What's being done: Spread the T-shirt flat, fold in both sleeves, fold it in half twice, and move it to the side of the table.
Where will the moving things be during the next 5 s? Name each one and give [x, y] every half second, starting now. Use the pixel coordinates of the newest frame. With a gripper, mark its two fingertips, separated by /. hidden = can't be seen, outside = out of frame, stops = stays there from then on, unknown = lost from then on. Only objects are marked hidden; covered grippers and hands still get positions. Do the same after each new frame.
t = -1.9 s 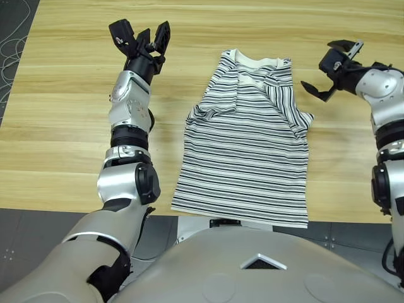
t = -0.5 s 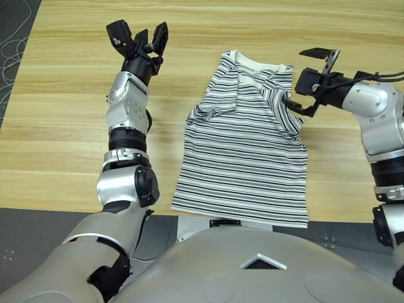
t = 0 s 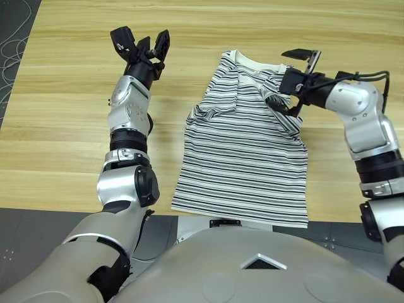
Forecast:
black and white striped T-shirt: [246, 145] [246, 145] [246, 145] [246, 145] [248, 143] [250, 140] [255, 135] [260, 130] stops
left gripper: [150, 37]/[167, 30] [153, 42]/[170, 35] [155, 40]/[173, 34] [161, 45]/[179, 40] [174, 65]/[192, 64] [185, 82]/[201, 87] [182, 84]/[191, 99] [179, 86]/[181, 111] [175, 137]/[168, 152] [181, 156]/[171, 169] [190, 164]/[181, 177]
right gripper: [266, 101]/[282, 54] [246, 105]/[260, 61] [261, 83]/[283, 42] [274, 72]/[301, 33] [278, 85]/[301, 48] [284, 99]/[303, 62] [300, 108]/[313, 71] [316, 118]/[323, 80] [314, 159]/[309, 148] [310, 176]/[302, 173] [306, 184]/[297, 180]

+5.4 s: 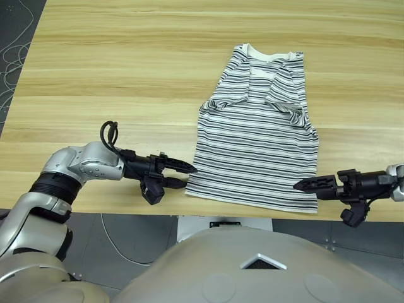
black and white striped T-shirt: [258, 133] [258, 132] [258, 132] [258, 127] [257, 121] [252, 124] [248, 122] [247, 114] [245, 107] [243, 99] [241, 101]
left gripper: [198, 170]/[189, 184] [199, 175]/[193, 184] [200, 179]/[197, 183] [204, 172]/[202, 175] [199, 167]/[197, 171] [196, 176]/[195, 180] [197, 154]/[196, 158] [196, 111]/[196, 115] [194, 68]/[196, 73] [190, 53]/[192, 58] [173, 60]/[179, 66]
right gripper: [302, 191]/[293, 186] [299, 196]/[292, 192] [297, 200]/[292, 198] [287, 186]/[284, 184] [284, 165]/[283, 160] [283, 164]/[285, 157] [281, 149]/[284, 141] [283, 122]/[286, 114] [285, 94]/[288, 88] [284, 74]/[288, 68] [279, 74]/[285, 63]

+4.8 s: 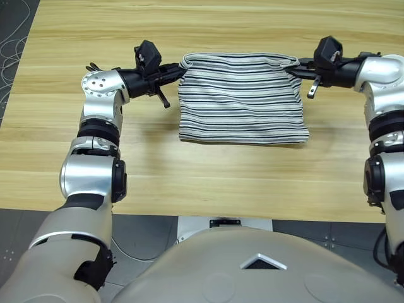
black and white striped T-shirt: [242, 99] [241, 104] [241, 104] [237, 107] [245, 96] [234, 100] [233, 101] [232, 101] [230, 104] [224, 120] [228, 124]
left gripper: [185, 66]/[187, 70] [155, 51]/[166, 60] [194, 13]/[207, 31] [177, 80]/[189, 87] [200, 108]/[208, 121] [248, 146]/[253, 160] [225, 100]/[233, 115] [211, 78]/[220, 91] [213, 97]/[220, 109] [222, 127]/[229, 140] [237, 114]/[244, 132]
right gripper: [284, 69]/[288, 64] [272, 80]/[281, 62] [271, 42]/[285, 8] [246, 114]/[256, 90] [255, 94]/[256, 67] [209, 100]/[204, 82] [225, 81]/[228, 53] [238, 84]/[246, 54] [244, 105]/[246, 80] [236, 124]/[233, 101] [243, 123]/[240, 100]

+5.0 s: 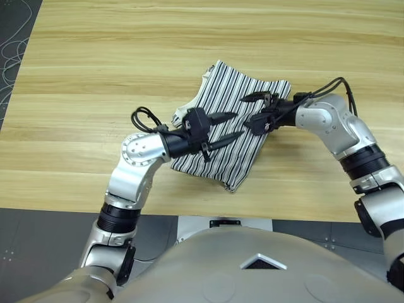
black and white striped T-shirt: [228, 124] [228, 124] [235, 132] [261, 136] [264, 139] [259, 137] [248, 133] stops
left gripper: [237, 114]/[244, 132] [150, 62]/[165, 69] [129, 47]/[145, 51] [131, 47]/[147, 51] [135, 44]/[152, 49] [138, 47]/[154, 51] [139, 53]/[154, 57] [162, 49]/[172, 63] [179, 154]/[171, 166] [201, 154]/[194, 170] [217, 150]/[208, 166]
right gripper: [243, 123]/[240, 100] [225, 139]/[222, 116] [234, 147]/[231, 124] [264, 149]/[260, 128] [267, 112]/[270, 82] [260, 105]/[264, 74] [247, 116]/[249, 90] [268, 81]/[276, 45] [313, 142]/[300, 130] [296, 148]/[283, 137] [285, 150]/[272, 141]

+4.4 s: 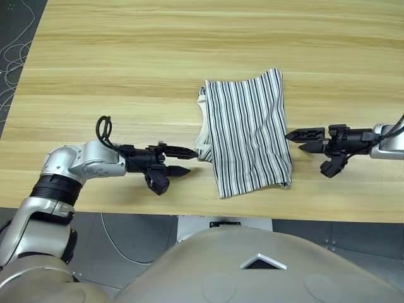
black and white striped T-shirt: [245, 134] [245, 134] [245, 134] [245, 134] [244, 133] [234, 133] [231, 128] [228, 123] [227, 117] [227, 111] [231, 107]
left gripper: [198, 155]/[191, 170] [214, 151]/[205, 167] [230, 146]/[220, 163] [226, 152]/[223, 156] [225, 151]/[222, 154] [201, 164]/[199, 167] [201, 147]/[199, 152] [200, 130]/[199, 137] [199, 118]/[199, 124] [198, 107]/[199, 114] [200, 109]/[202, 115]
right gripper: [299, 147]/[285, 136] [287, 149]/[274, 140] [275, 151]/[264, 143] [268, 156]/[264, 153] [269, 160]/[266, 158] [266, 153]/[265, 150] [264, 137]/[263, 131] [262, 120]/[260, 112] [255, 110]/[256, 102] [246, 106]/[250, 97] [244, 87]/[257, 76]

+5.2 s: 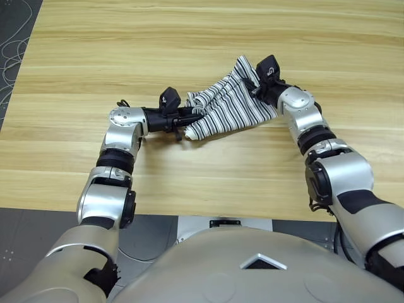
black and white striped T-shirt: [232, 106] [237, 96] [244, 89] [254, 87] [264, 85] [304, 85] [343, 94] [360, 100] stops
left gripper: [201, 110]/[203, 116] [195, 92]/[201, 100] [183, 79]/[193, 86] [165, 72]/[177, 76] [148, 65]/[162, 67] [135, 68]/[150, 68] [132, 68]/[147, 67] [124, 49]/[140, 46] [123, 20]/[140, 17] [127, 15]/[144, 14] [132, 15]/[149, 14]
right gripper: [243, 79]/[260, 68] [253, 55]/[268, 42] [258, 46]/[272, 33] [253, 61]/[268, 51] [248, 75]/[264, 69] [288, 77]/[304, 74] [332, 84]/[348, 83] [347, 59]/[364, 59] [329, 18]/[348, 16] [323, 23]/[342, 21] [330, 24]/[349, 24]

